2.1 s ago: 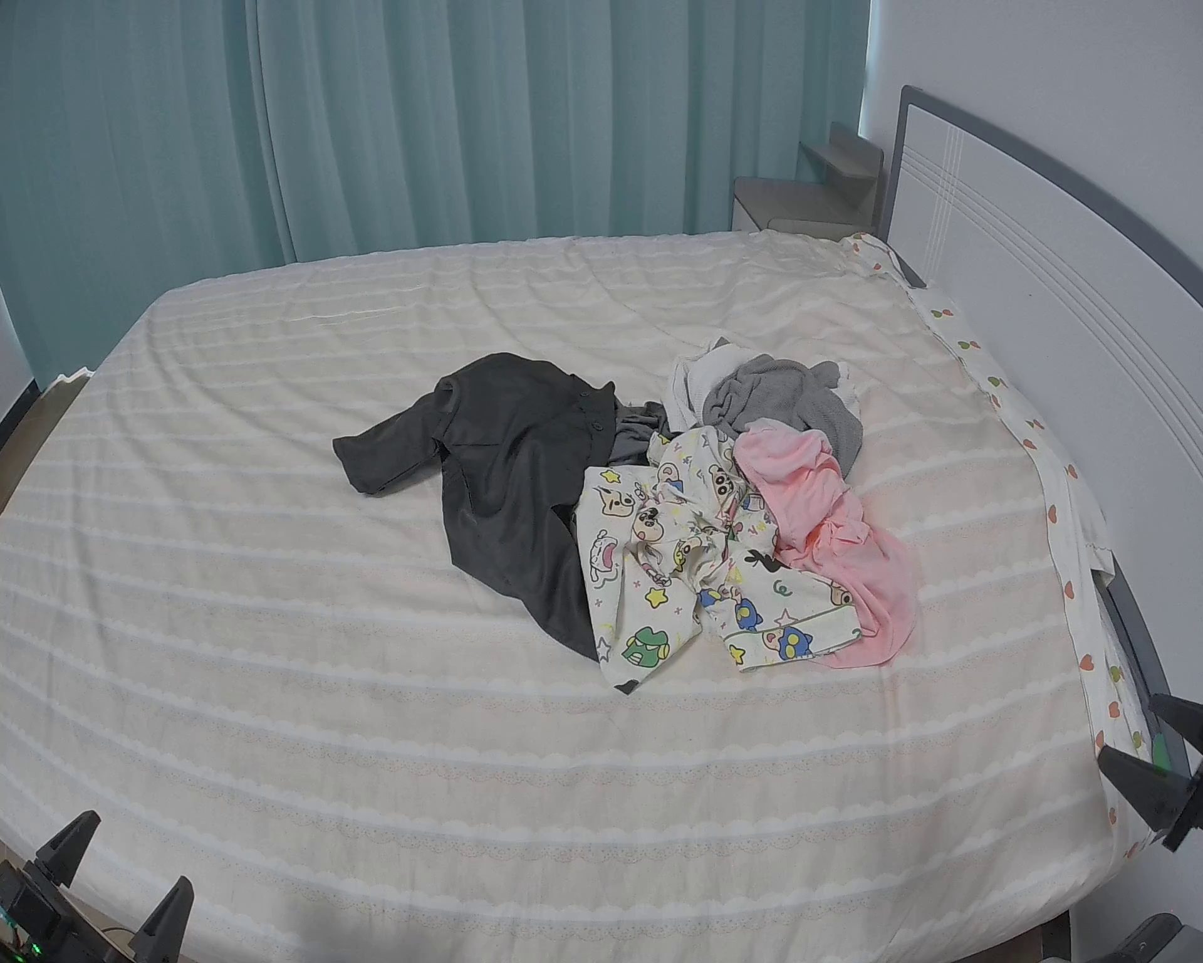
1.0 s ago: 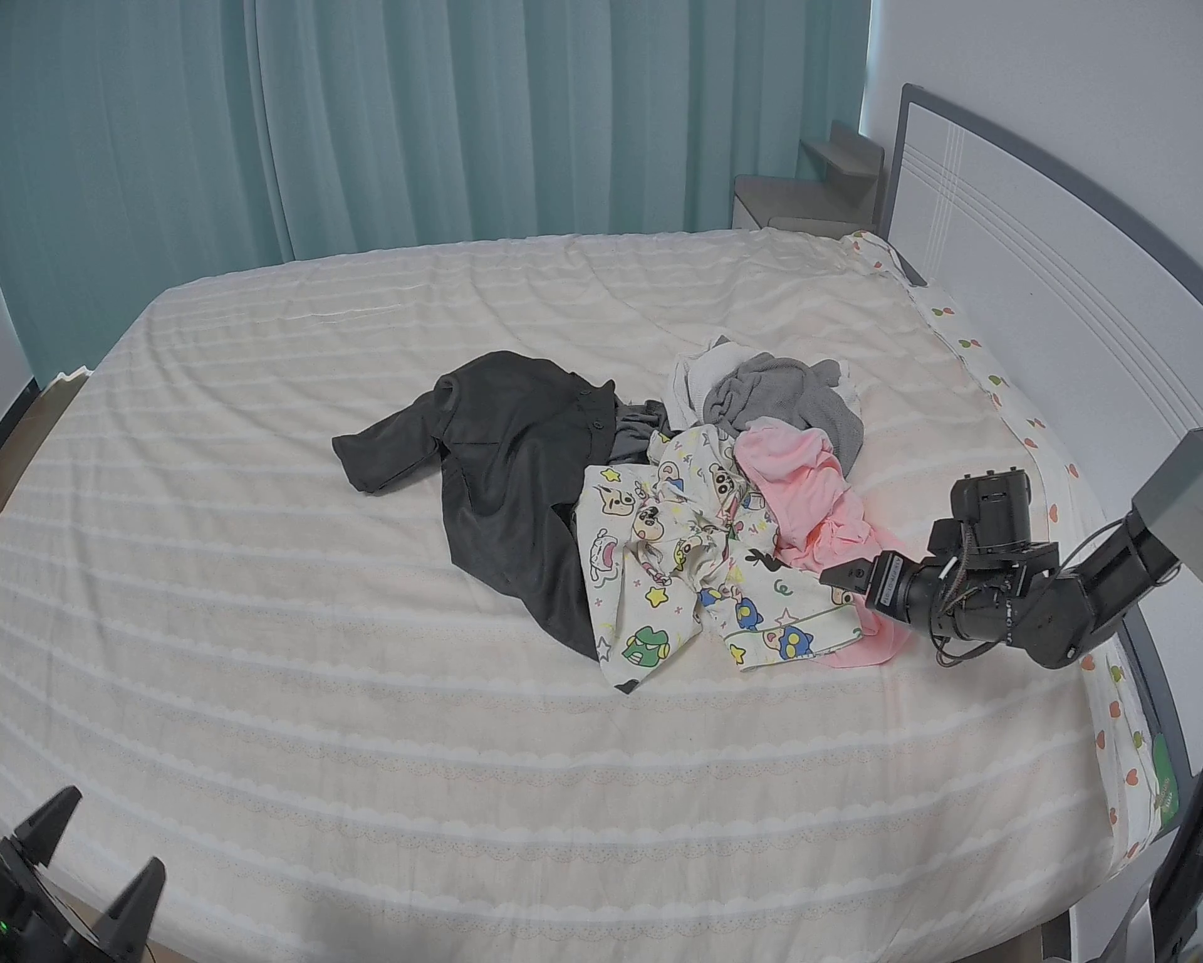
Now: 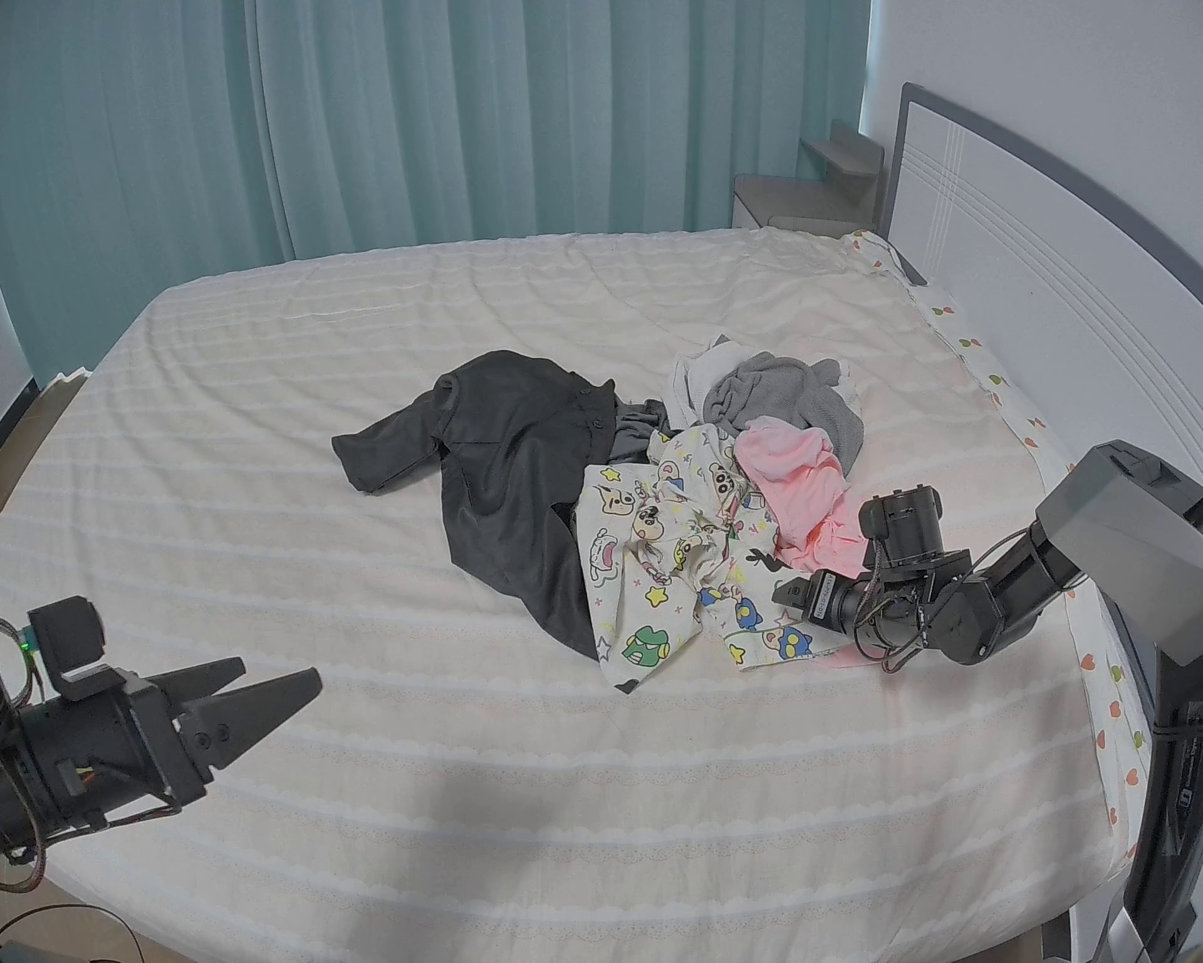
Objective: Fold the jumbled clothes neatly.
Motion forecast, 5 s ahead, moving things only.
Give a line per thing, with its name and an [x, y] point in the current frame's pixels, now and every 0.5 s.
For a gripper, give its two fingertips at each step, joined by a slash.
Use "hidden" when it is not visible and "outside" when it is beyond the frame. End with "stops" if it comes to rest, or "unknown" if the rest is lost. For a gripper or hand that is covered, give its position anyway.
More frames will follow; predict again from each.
white cartoon-print pajama shirt: [697, 562] [697, 562] [697, 563] [698, 565] [698, 571] [699, 577] [699, 581] [699, 581] [699, 579] [699, 566] [695, 536]
robot's left gripper: [232, 666]/[299, 677] [293, 690]/[372, 687] [337, 707]/[421, 708] [338, 716]/[423, 719] [338, 728]/[424, 734] [348, 746]/[436, 756] [350, 748]/[438, 758] [353, 747]/[441, 757] [369, 742]/[458, 754] [424, 708]/[523, 715] [518, 654]/[625, 668]
robot's right gripper: [776, 586]/[846, 613] [747, 588]/[823, 609] [756, 597]/[811, 608] [780, 617]/[784, 618] [791, 660]/[794, 661] [770, 699]/[820, 711] [740, 651]/[813, 673] [729, 666]/[754, 672] [746, 661]/[750, 662] [754, 572]/[757, 574] [727, 420]/[729, 423]

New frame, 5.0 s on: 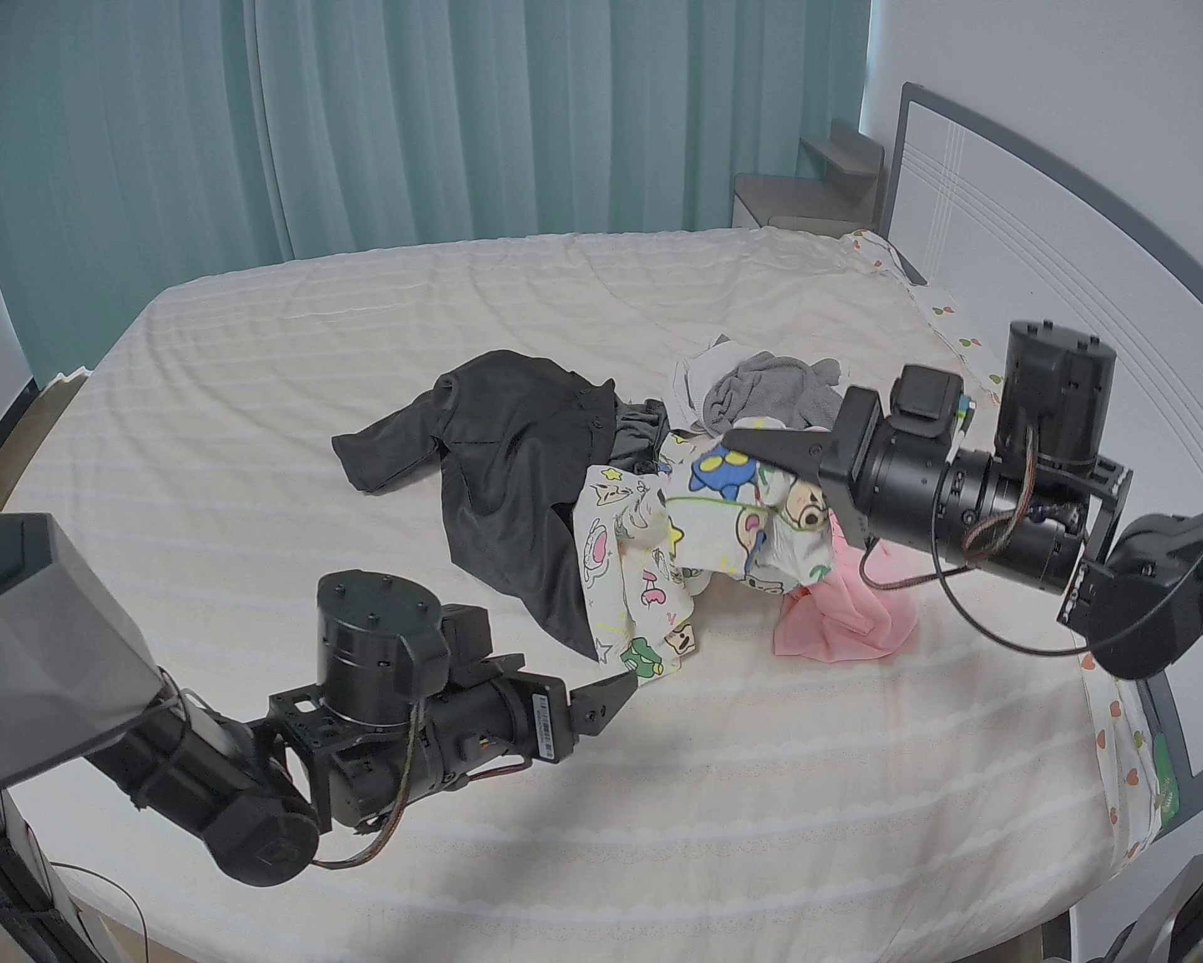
white cartoon-print pajama shirt: [695, 536] [699, 494] [699, 473] [701, 477] [703, 486] [707, 498] [715, 519] [720, 525] [720, 515] [724, 517] [727, 531]
robot's left gripper: [518, 654]/[625, 668] [557, 585]/[665, 598] [570, 576]/[677, 587] [569, 573]/[676, 583] [601, 585]/[614, 586] [583, 622]/[587, 622] [564, 626]/[570, 626] [532, 652]/[638, 658] [567, 665]/[611, 668] [564, 681]/[569, 681] [483, 570]/[488, 569]
robot's right gripper: [727, 420]/[729, 423] [709, 285]/[711, 290] [706, 246]/[709, 252] [663, 188]/[665, 195] [690, 181]/[692, 187] [765, 216]/[767, 222] [772, 271]/[774, 276] [760, 261]/[762, 267] [761, 240]/[763, 245] [780, 245]/[782, 250] [838, 283]/[840, 288]

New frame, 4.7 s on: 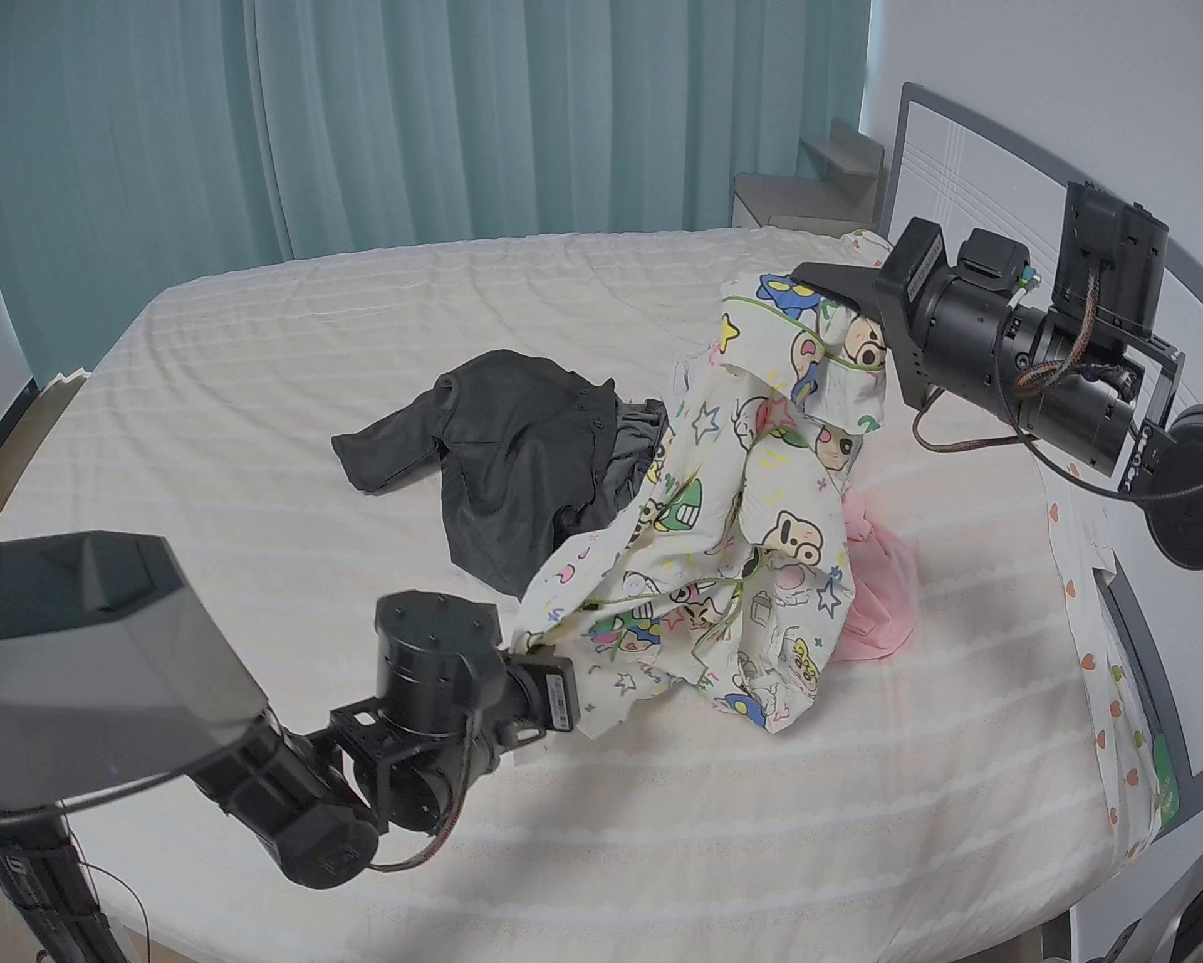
white cartoon-print pajama shirt: [733, 523] [724, 536] [729, 534] [732, 535] [729, 546] [726, 550] [725, 554] [724, 552] [726, 550] [729, 548] [722, 526]
robot's left gripper: [539, 635]/[544, 635] [480, 580]/[485, 579] [487, 651]/[584, 653] [483, 621]/[591, 617] [464, 657]/[573, 675] [456, 622]/[565, 635] [531, 641]/[639, 653] [516, 629]/[619, 636] [564, 635]/[647, 643] [585, 655]/[589, 655] [492, 514]/[497, 514]
robot's right gripper: [799, 259]/[802, 264] [837, 299]/[839, 304] [812, 299]/[814, 304] [804, 286]/[806, 292] [820, 284]/[822, 289] [814, 286]/[816, 292] [807, 295]/[809, 300] [807, 290]/[809, 296] [806, 284]/[808, 289] [819, 288]/[821, 294] [861, 319]/[863, 324]

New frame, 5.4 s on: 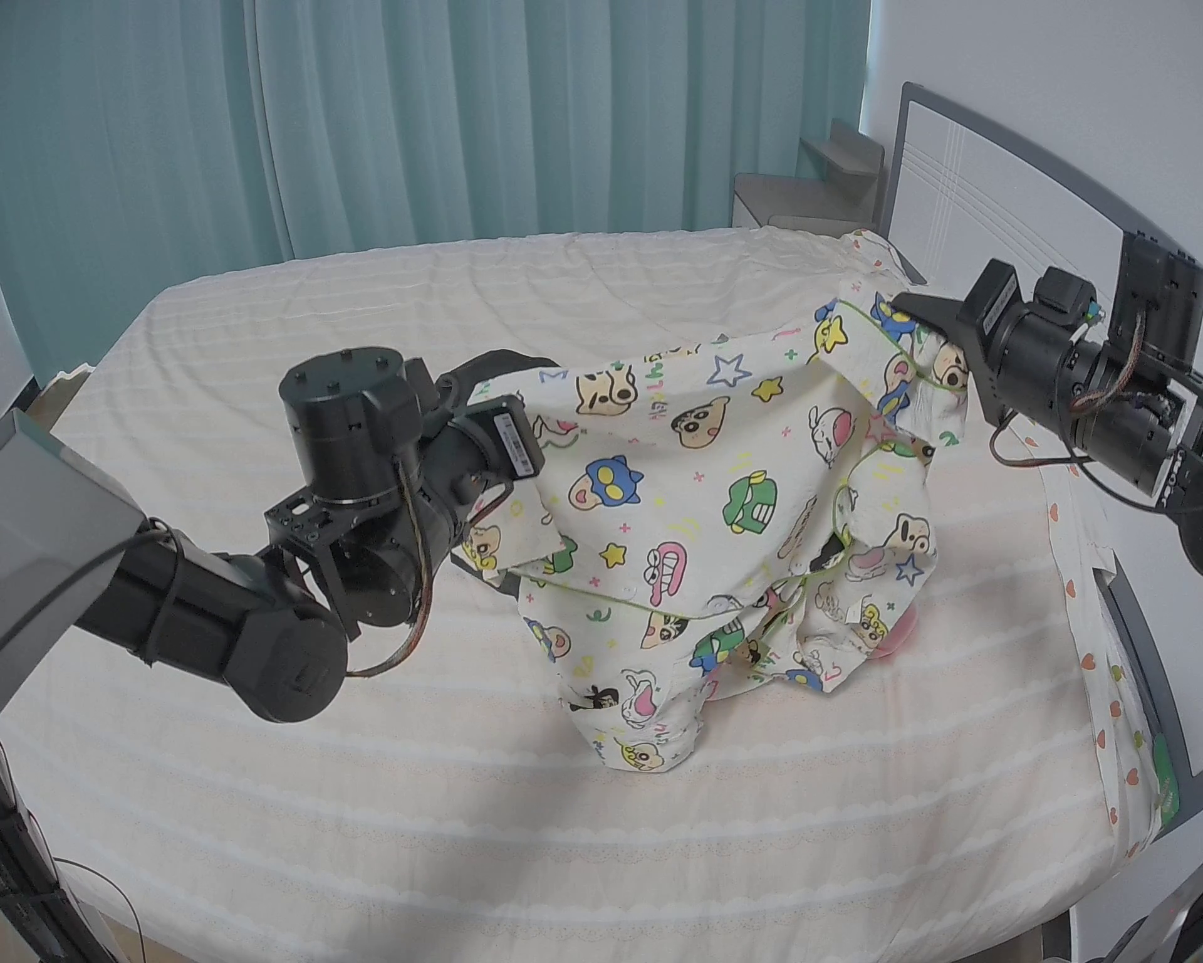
white cartoon-print pajama shirt: [714, 504] [730, 425] [736, 427] [739, 440] [741, 452] [739, 463] [718, 475] [691, 478] [665, 482] [634, 484] [607, 487]
robot's left gripper: [482, 390]/[486, 389] [494, 249]/[499, 247] [478, 293]/[483, 291] [473, 332]/[478, 330] [473, 362]/[479, 360] [461, 355]/[466, 354] [420, 350]/[425, 348] [371, 336]/[375, 334] [332, 318]/[337, 316] [310, 313]/[314, 311] [279, 308]/[284, 305]
robot's right gripper: [899, 288]/[901, 292] [934, 180]/[935, 185] [958, 230]/[960, 235] [960, 258]/[962, 262] [966, 272]/[968, 278] [955, 276]/[956, 281] [922, 273]/[923, 279] [888, 258]/[890, 264] [850, 248]/[852, 254] [811, 245]/[813, 252] [782, 232]/[784, 239]

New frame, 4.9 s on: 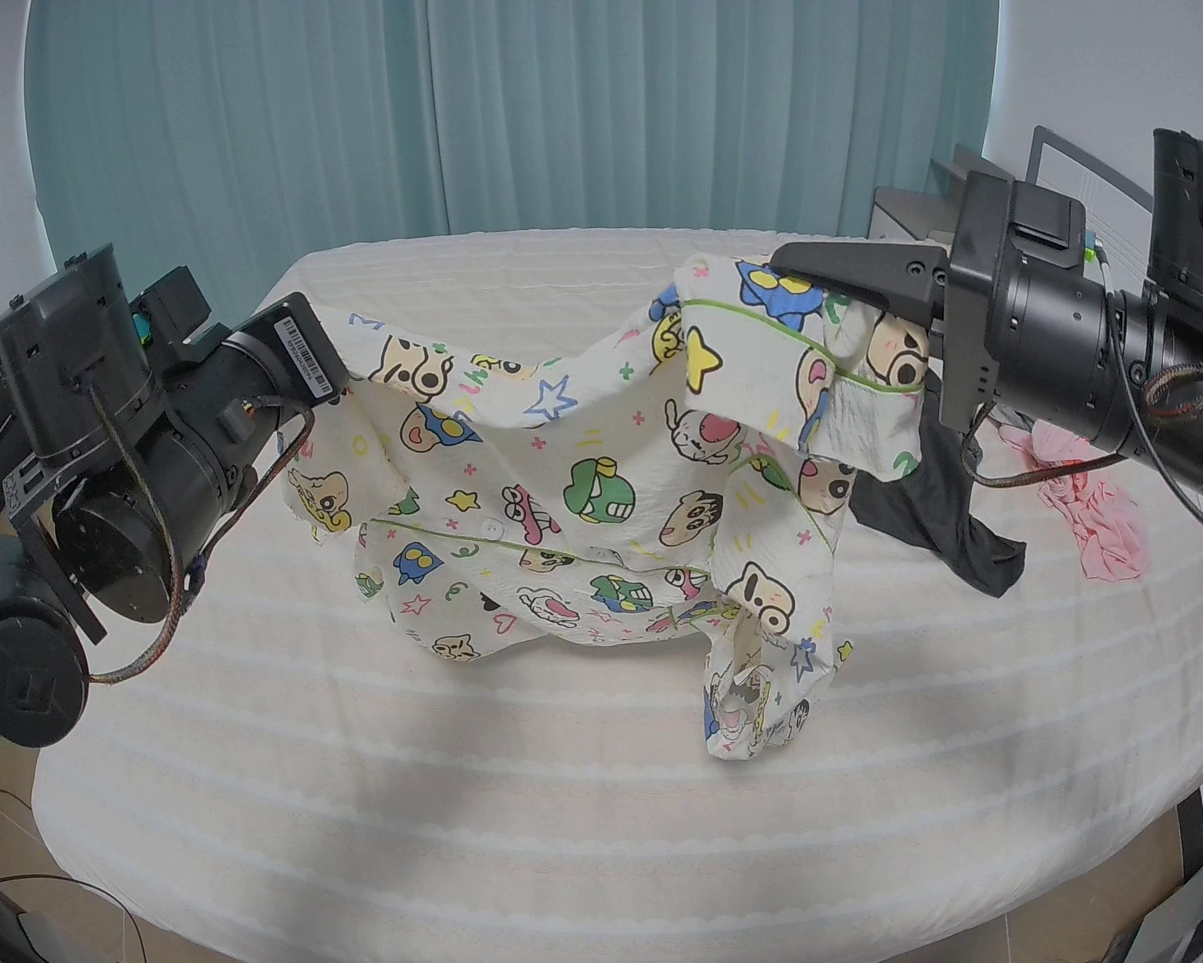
white cartoon-print pajama shirt: [609, 485] [600, 496] [600, 513] [613, 517] [641, 507] [668, 486] [685, 485] [687, 500] [692, 529] [698, 542] [682, 557]
robot's left gripper: [286, 310]/[290, 308] [276, 313]/[280, 310] [289, 351]/[293, 348] [291, 364]/[296, 362] [287, 353]/[292, 351] [246, 318]/[250, 315] [248, 333]/[252, 330] [225, 357]/[229, 354] [194, 358]/[198, 355] [269, 372]/[274, 370] [360, 357]/[365, 355]
robot's right gripper: [782, 235]/[784, 242] [757, 253]/[760, 259] [742, 281]/[745, 287] [770, 283]/[773, 289] [837, 264]/[839, 271] [952, 227]/[952, 235] [1027, 213]/[1025, 220] [1117, 247]/[1113, 255] [1183, 213]/[1178, 222] [1033, 272]/[1031, 280] [912, 274]/[914, 278]

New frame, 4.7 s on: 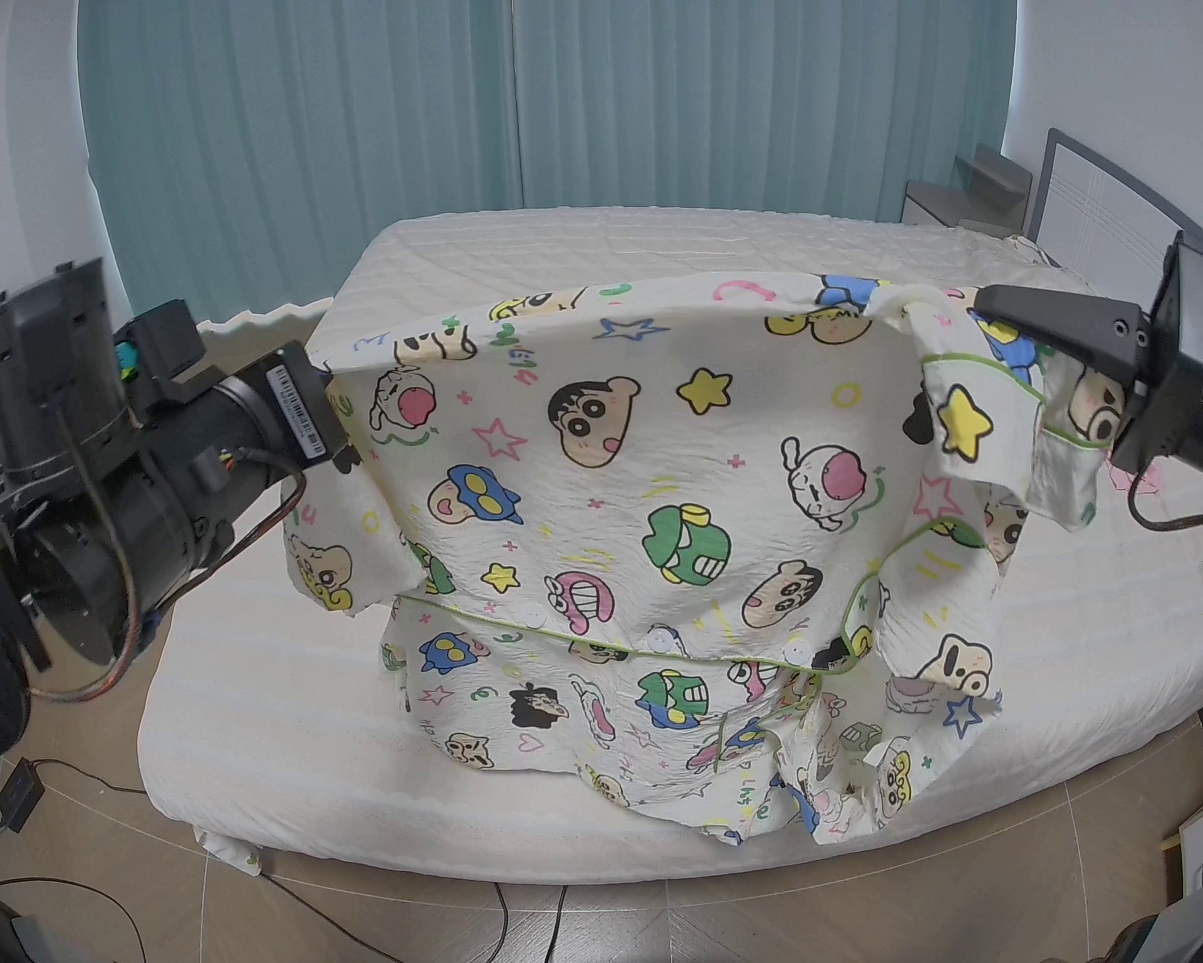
white cartoon-print pajama shirt: [699, 538] [671, 570] [661, 597] [651, 625] [650, 648] [652, 662] stops
robot's left gripper: [303, 366]/[307, 364] [396, 367]/[401, 365] [448, 414]/[452, 413] [460, 430]/[464, 428] [416, 473]/[491, 443] [365, 510]/[437, 485] [352, 527]/[425, 500] [333, 443]/[402, 385] [316, 510]/[387, 449] [318, 644]/[388, 584] [319, 682]/[386, 622]
robot's right gripper: [984, 276]/[984, 282] [873, 308]/[875, 312] [806, 365]/[809, 368] [793, 395]/[796, 397] [794, 382]/[853, 427] [825, 399]/[878, 449] [840, 513]/[896, 556] [855, 593]/[907, 629] [847, 607]/[897, 641] [827, 614]/[872, 653] [841, 641]/[843, 643]

